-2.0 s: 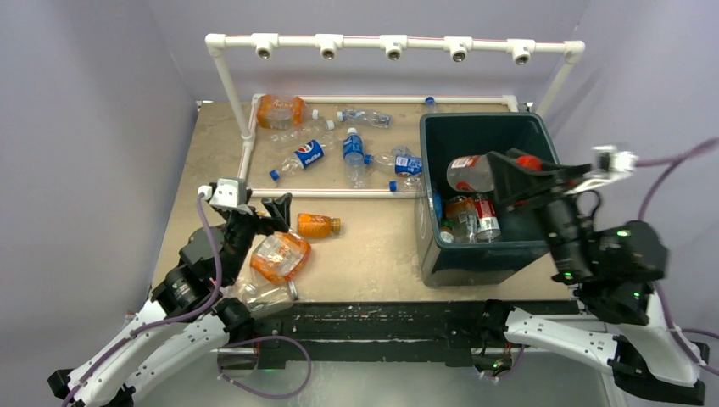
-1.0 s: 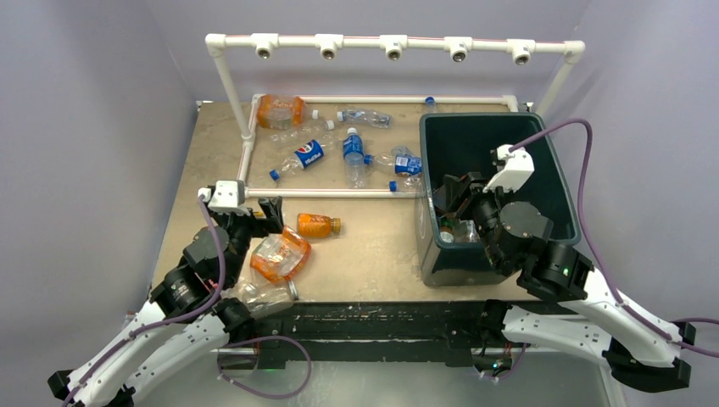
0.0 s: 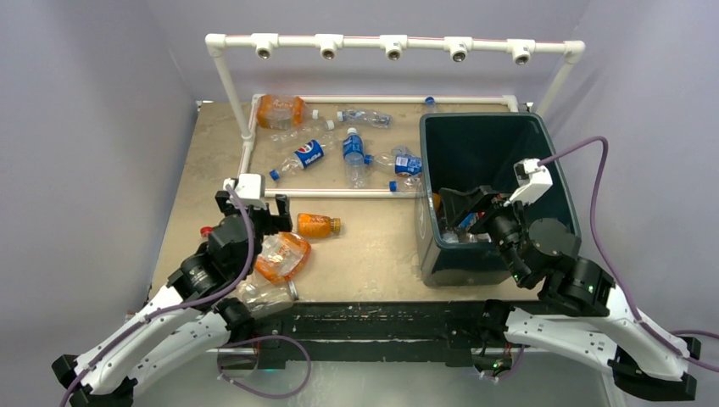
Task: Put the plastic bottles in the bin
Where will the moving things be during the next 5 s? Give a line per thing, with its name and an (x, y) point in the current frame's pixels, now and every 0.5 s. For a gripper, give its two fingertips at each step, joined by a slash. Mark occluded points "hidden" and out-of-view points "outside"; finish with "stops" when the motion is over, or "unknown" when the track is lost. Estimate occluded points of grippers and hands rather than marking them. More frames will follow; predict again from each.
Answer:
small orange bottle: (318, 226) (318, 226) (318, 226) (318, 226) (318, 226) (318, 226) (318, 230) (325, 233) (336, 236) (338, 245) (339, 247)
robot's left gripper: (251, 195)/(286, 197) (260, 199)/(295, 203) (300, 203)/(329, 214) (314, 201)/(338, 219) (321, 204)/(338, 227) (323, 208)/(337, 230) (325, 218)/(334, 232) (332, 214)/(340, 225) (340, 224)/(352, 228) (328, 234)/(354, 237) (326, 239)/(353, 247)
robot's right gripper: (440, 187)/(471, 187) (461, 204)/(478, 178) (405, 240)/(415, 202) (409, 246)/(419, 210) (408, 246)/(418, 212) (409, 247)/(419, 212) (409, 246)/(418, 213) (410, 246)/(419, 213) (409, 246)/(418, 213) (414, 244)/(423, 212) (417, 244)/(427, 212)

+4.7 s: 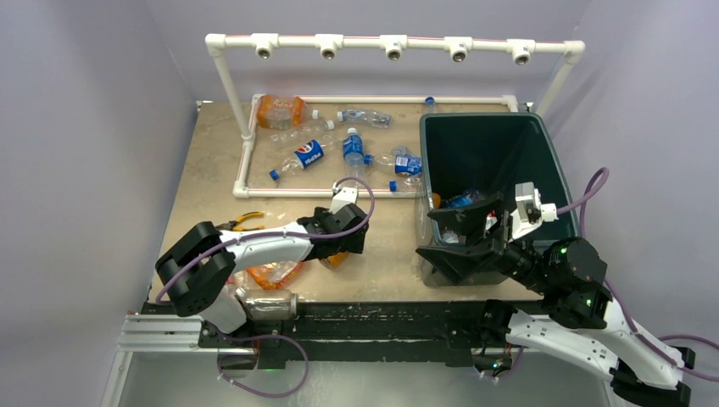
small orange bottle: (339, 250) (338, 244) (338, 239) (337, 231) (336, 219) (336, 207) (335, 209) (338, 210) (337, 206) (348, 198) (420, 142)
robot's left gripper: (328, 235)/(355, 239) (319, 242)/(346, 253) (326, 248)/(340, 254) (330, 193)/(347, 200) (327, 174)/(342, 189) (335, 197)/(347, 214) (337, 199)/(349, 217) (338, 199)/(350, 217) (336, 197)/(348, 214) (327, 188)/(352, 220) (319, 183)/(348, 213)
robot's right gripper: (415, 243)/(425, 212) (421, 245)/(431, 213) (424, 247)/(433, 214) (414, 238)/(426, 205) (372, 209)/(390, 176) (355, 200)/(374, 170) (340, 192)/(361, 169) (333, 201)/(350, 179) (334, 201)/(345, 186) (336, 195)/(346, 184) (426, 122)/(440, 114)

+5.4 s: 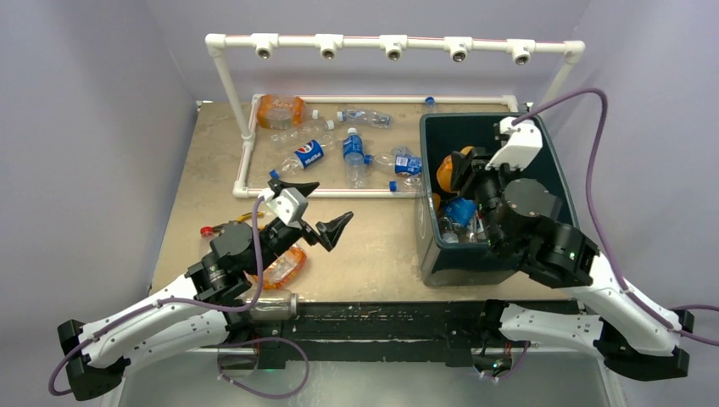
small orange bottle: (455, 169) (449, 187) (445, 199) (442, 206) hidden hidden hidden hidden hidden hidden hidden
large crushed orange-label bottle: (275, 269) (275, 269) (275, 269) (275, 269) (275, 269) (275, 269) (277, 267) (289, 257) (311, 251) (327, 262) (328, 261)
robot's left gripper: (321, 183)/(351, 210) (325, 186)/(354, 214) (328, 187)/(356, 214) (322, 184)/(354, 208) (285, 185)/(323, 193) (256, 227)/(289, 216) (272, 240)/(303, 231) (300, 239)/(313, 237) (334, 252)/(342, 254) (322, 249)/(354, 253) (278, 232)/(301, 211)
robot's right gripper: (458, 151)/(476, 152) (448, 166)/(465, 167) (442, 176)/(472, 178) (454, 176)/(482, 170) (386, 222)/(403, 191) (381, 233)/(393, 199) (381, 235)/(393, 200) (394, 236)/(405, 200) stops

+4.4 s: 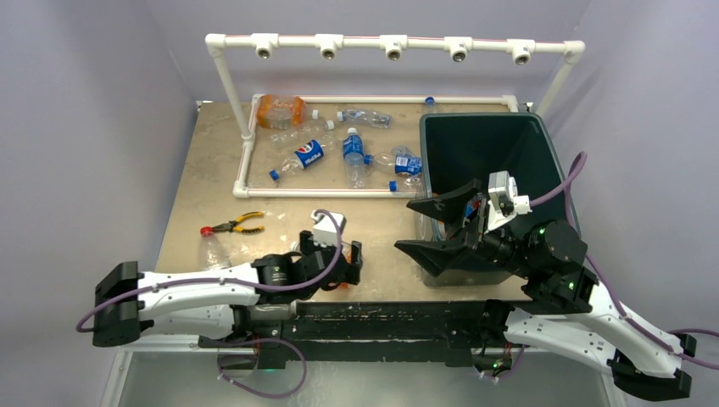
large crushed orange-label bottle: (327, 262) (328, 261) (329, 260) (329, 260) (324, 247) (319, 233) (309, 189) (323, 187) (334, 187) (351, 188) (367, 190)
robot's left gripper: (328, 252)/(360, 259) (278, 230)/(303, 209) (286, 248)/(302, 222) (293, 251)/(302, 232) (298, 246)/(301, 238) (282, 218)/(286, 211) (276, 152)/(283, 150) (297, 139)/(304, 143) (308, 137)/(314, 141) (302, 130)/(323, 148) (336, 151)/(346, 186)
robot's right gripper: (393, 238)/(404, 203) (391, 238)/(402, 203) (390, 239)/(400, 205) (390, 239)/(400, 205) (389, 240)/(400, 206) (391, 240)/(401, 206) (372, 234)/(381, 199) (351, 210)/(368, 173) (331, 204)/(349, 172) (349, 193)/(357, 178) (365, 203)/(371, 187)

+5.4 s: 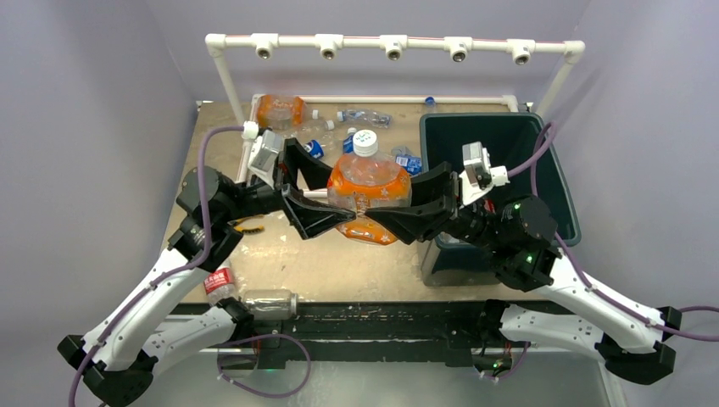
large crushed orange-label bottle: (370, 192) (366, 186) (367, 187) (369, 193) (376, 195) (454, 171) (461, 177) (464, 208) (469, 214) (475, 215) (476, 215)
robot's left gripper: (352, 178)/(354, 209) (349, 187)/(349, 201) (350, 190)/(351, 203) (351, 195)/(352, 207) (345, 184)/(350, 217) (281, 150)/(308, 177) (254, 162)/(293, 164) (232, 180)/(271, 177) (233, 181)/(272, 178) (241, 191)/(278, 185) (247, 218)/(277, 199)
robot's right gripper: (367, 208)/(370, 190) (365, 211)/(374, 169) (400, 154)/(417, 110) (344, 154)/(360, 132) (357, 150)/(365, 140) (539, 103)/(550, 99) (456, 133)/(471, 133) (446, 155)/(466, 154) (438, 154)/(477, 151) (385, 210)/(399, 173) (382, 234)/(390, 193)

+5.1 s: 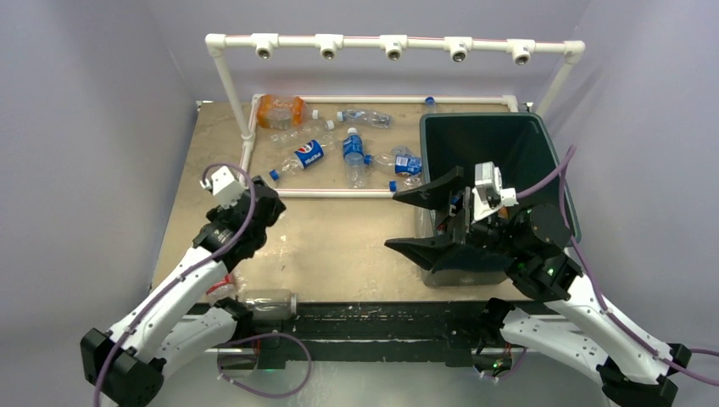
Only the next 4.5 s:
red-label water bottle: (217, 271) (217, 271) (217, 270) (218, 268) (226, 265) (228, 225) (286, 218) (298, 198) (294, 196) (289, 192)
robot's left gripper: (241, 219)/(269, 198) (196, 240)/(221, 215) (190, 254)/(215, 232) (198, 259)/(220, 240) (201, 250)/(213, 240) (199, 193)/(205, 187) (287, 181)/(293, 180) (292, 163)/(295, 166) (279, 160)/(279, 165) (275, 159)/(274, 165)
robot's right gripper: (385, 236)/(392, 195) (385, 238)/(391, 197) (392, 242)/(396, 199) (394, 244)/(399, 202) (394, 242)/(399, 201) (395, 240)/(400, 197) (378, 231)/(387, 196) (343, 232)/(351, 199) (315, 237)/(325, 199) (293, 232)/(311, 195)

